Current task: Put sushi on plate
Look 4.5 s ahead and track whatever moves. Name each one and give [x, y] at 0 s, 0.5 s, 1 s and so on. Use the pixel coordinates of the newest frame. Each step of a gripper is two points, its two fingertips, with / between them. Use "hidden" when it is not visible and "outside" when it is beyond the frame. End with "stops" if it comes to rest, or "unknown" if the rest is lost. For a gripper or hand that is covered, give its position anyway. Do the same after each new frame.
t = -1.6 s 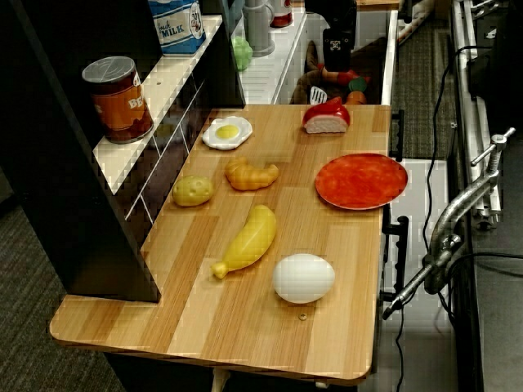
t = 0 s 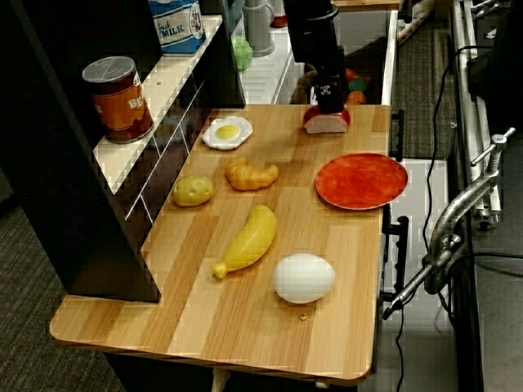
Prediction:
red and pink toy sushi: [326, 117] [326, 117] [327, 118] [325, 120] [323, 123] [325, 124] [330, 127] [339, 134] [352, 148] [358, 161]
black robot gripper: [331, 113]/[334, 90] [336, 119]/[336, 95] [340, 126]/[337, 101] [340, 132]/[335, 107] [336, 137]/[331, 113] [339, 135]/[333, 115] [344, 137]/[337, 119] [352, 142]/[344, 126] [363, 152]/[355, 134] [364, 153]/[357, 130]

